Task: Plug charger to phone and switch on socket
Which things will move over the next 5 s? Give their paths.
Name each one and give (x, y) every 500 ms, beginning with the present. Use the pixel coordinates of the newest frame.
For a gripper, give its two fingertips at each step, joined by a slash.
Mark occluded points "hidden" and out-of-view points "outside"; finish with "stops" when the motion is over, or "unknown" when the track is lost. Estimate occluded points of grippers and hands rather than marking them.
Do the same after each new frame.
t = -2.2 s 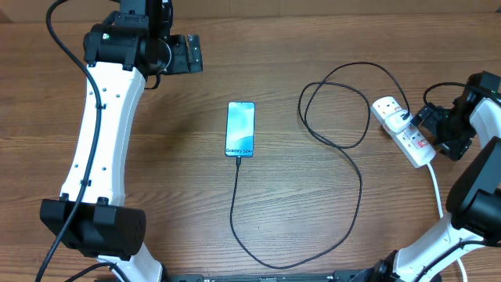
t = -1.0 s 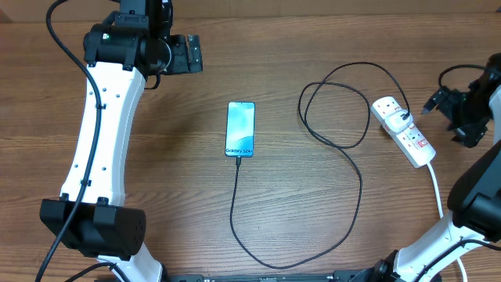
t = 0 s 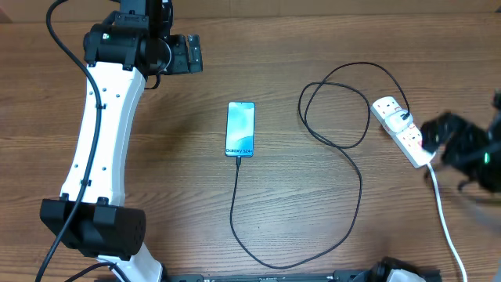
robot's right gripper: (424, 133)/(471, 156) (411, 162)/(454, 187) (410, 162)/(454, 186) (403, 146)/(447, 163) (371, 159)/(412, 162) (359, 163)/(399, 159) (352, 163)/(390, 156) (354, 159)/(393, 154) (352, 161)/(393, 154) stops

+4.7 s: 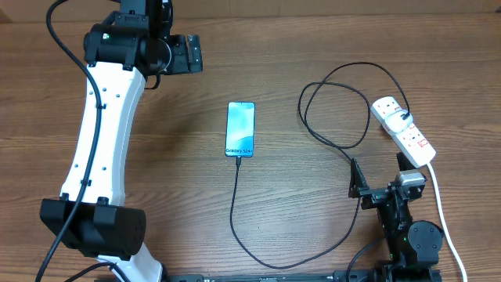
robot's left gripper: (154, 63)/(197, 58) (154, 63)/(197, 58) (154, 63)/(197, 58) (154, 63)/(197, 58) (158, 85)/(198, 81) (127, 148)/(168, 138) (119, 175)/(161, 163) (135, 165)/(176, 162) (143, 157)/(183, 158) (132, 156)/(176, 160) (120, 157)/(166, 157)

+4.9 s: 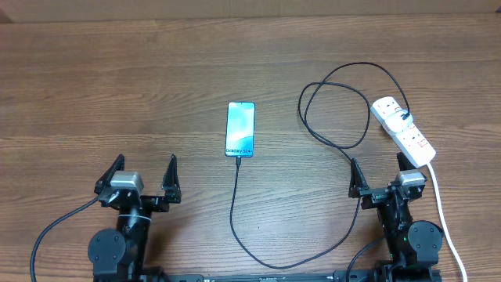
robot's left gripper: (123, 156)/(169, 157) (119, 159)/(164, 157) (114, 164)/(156, 157) (118, 170)/(160, 162) (121, 169)/(164, 163) stops

